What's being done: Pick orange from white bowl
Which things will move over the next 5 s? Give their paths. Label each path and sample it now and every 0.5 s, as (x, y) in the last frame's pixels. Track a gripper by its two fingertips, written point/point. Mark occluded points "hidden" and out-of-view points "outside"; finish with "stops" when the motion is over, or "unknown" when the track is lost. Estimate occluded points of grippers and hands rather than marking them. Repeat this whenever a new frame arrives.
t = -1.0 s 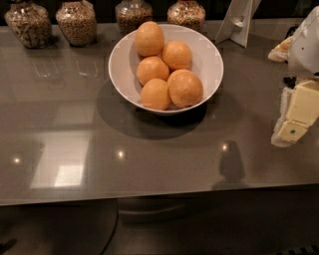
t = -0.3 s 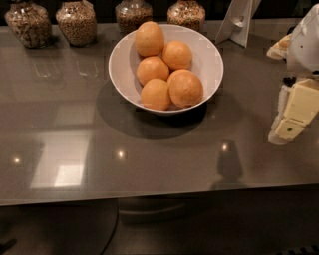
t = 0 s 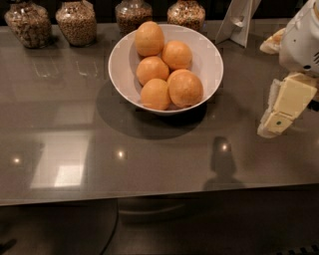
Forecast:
robot gripper: (264, 133)/(262, 48) (236, 115)/(248, 37) (204, 94)/(232, 27) (191, 84)/(222, 23) (179, 75)/(212, 19) (167, 66)/(202, 15) (158, 58)/(192, 13) (152, 48)/(182, 14) (150, 41)/(171, 17) (145, 45)/(165, 22) (142, 46)/(162, 24)

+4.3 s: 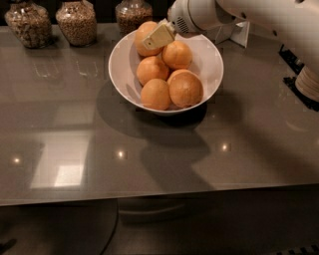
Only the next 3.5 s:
robot gripper: (146, 45)/(166, 21) (143, 46)/(163, 23) (140, 47)/(161, 26) (137, 49)/(158, 28) stops

